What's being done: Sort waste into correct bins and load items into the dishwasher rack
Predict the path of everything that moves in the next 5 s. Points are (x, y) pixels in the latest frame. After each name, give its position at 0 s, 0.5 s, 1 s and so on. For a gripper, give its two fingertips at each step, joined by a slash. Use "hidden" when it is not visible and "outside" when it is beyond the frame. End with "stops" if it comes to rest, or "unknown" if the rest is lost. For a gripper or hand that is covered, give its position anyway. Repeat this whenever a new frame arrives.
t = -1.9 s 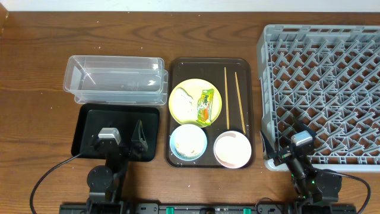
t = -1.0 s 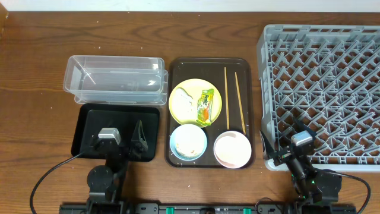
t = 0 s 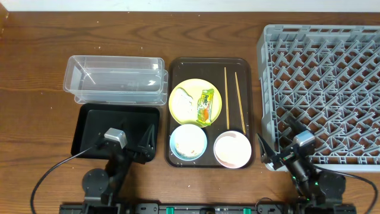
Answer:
crumpled white napkin: (184, 101) hidden hidden hidden hidden (184, 111) (184, 112) hidden hidden hidden (147, 80)
robot's left gripper: (126, 119)/(152, 125) (127, 115)/(153, 114) (161, 102)/(186, 104) (171, 102)/(190, 106) (184, 108)/(185, 108) (173, 82)/(174, 82) (163, 86)/(180, 87) (174, 110)/(187, 112) (171, 96)/(172, 96) (123, 77)/(147, 73) (184, 96)/(205, 103)
robot's right gripper: (258, 134)/(286, 120) (267, 127)/(298, 114) (259, 124)/(284, 112) (258, 124)/(283, 114) (258, 127)/(282, 118) stops

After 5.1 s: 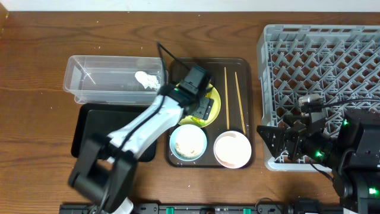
green snack wrapper: (202, 105) (202, 105) (173, 93) (148, 81) stops
yellow plate: (194, 103) (194, 103) (194, 103) (194, 103) (194, 103) (194, 103) (194, 103) (195, 101) (200, 87) (201, 85) (202, 84)
blue bowl: (188, 142) (188, 142) (188, 142) (188, 142) (188, 142) (188, 142) (188, 142) (185, 140) (177, 129) (162, 121) (147, 115)
rice and food scraps: (188, 144) (188, 144) (188, 144) (188, 144) (188, 144) (188, 144) hidden hidden (176, 130) (161, 123) (139, 125)
robot's left gripper: (186, 100)/(206, 107) (196, 112)/(198, 113) (151, 64)/(160, 64) (138, 81)/(164, 81) (180, 115)/(203, 120) (190, 127)/(211, 130) (192, 132)/(213, 134) (198, 136)/(207, 136) (199, 134)/(199, 134) (185, 117)/(186, 117) (142, 105)/(142, 105)

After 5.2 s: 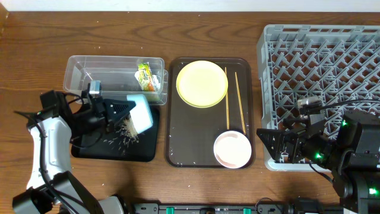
blue bowl: (140, 114) (135, 113) (134, 113) (134, 115) (143, 121) (166, 132) (189, 143) (189, 141) (190, 140) (190, 139) hidden
robot's left gripper: (134, 104)/(134, 104) (130, 106)/(130, 105) (130, 107)/(130, 107) (127, 109)/(127, 108) (137, 116)/(136, 116) (181, 130)/(182, 130) (193, 132)/(204, 135) (211, 134)/(227, 141) (216, 146)/(218, 147) (185, 108)/(193, 108) (212, 144)/(224, 150)

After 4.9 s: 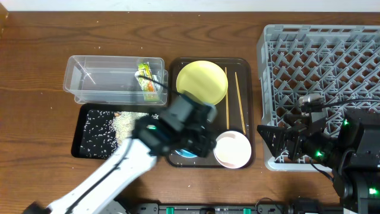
white cup: (232, 149) (224, 135) (210, 107) (203, 105) (204, 114) (204, 113) (233, 105) (294, 130) (314, 134) (312, 131) (310, 128)
robot's left gripper: (204, 141)/(216, 145) (217, 149)/(219, 150) (203, 109)/(203, 109) (190, 109)/(190, 109) (193, 114)/(193, 114) (193, 113)/(193, 113) (190, 110)/(194, 110) (177, 113)/(188, 111) (172, 113)/(185, 110) (169, 117)/(183, 114) (169, 117)/(183, 114)
robot's right gripper: (258, 127)/(283, 118) (258, 128)/(283, 118) (257, 129)/(281, 120) (235, 140)/(243, 105) (205, 133)/(206, 105) (203, 129)/(203, 106) (237, 106)/(242, 95) (296, 136)/(309, 148) (309, 129)/(325, 142) (305, 123)/(320, 134) (311, 121)/(326, 132)

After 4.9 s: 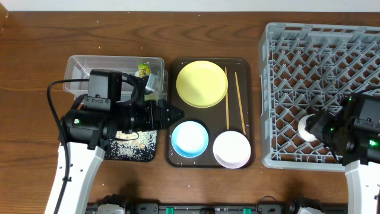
white cup: (311, 128) (308, 131) (302, 130) (302, 130) hidden hidden hidden hidden hidden hidden hidden
robot's left gripper: (169, 117)/(183, 114) (169, 117)/(183, 114) (169, 117)/(183, 114) (176, 130)/(193, 131) (136, 125)/(161, 125) (80, 131)/(116, 126) (70, 139)/(108, 132) (63, 137)/(96, 127) (91, 125)/(120, 120) (102, 121)/(128, 116) (108, 124)/(133, 120)
robot's right gripper: (310, 120)/(326, 131) (303, 118)/(325, 133) (304, 113)/(324, 123) (281, 123)/(299, 125) (261, 130)/(288, 124) stops

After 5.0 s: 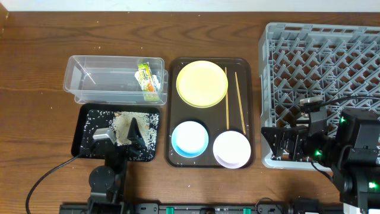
blue bowl: (190, 139) (190, 139) (190, 139) (188, 137) (184, 134) stops
pink bowl: (232, 149) (232, 149) (232, 149) (231, 147) (228, 143) hidden hidden hidden hidden (331, 106) (331, 106)
robot's right gripper: (262, 130)/(289, 124) (263, 123)/(290, 117) (232, 135)/(253, 127) (229, 132)/(241, 129) (238, 138)/(238, 138) (267, 109)/(267, 109) (375, 100)/(375, 100) outside (336, 83)/(356, 85) (260, 77)/(283, 72) (190, 132)/(204, 126)

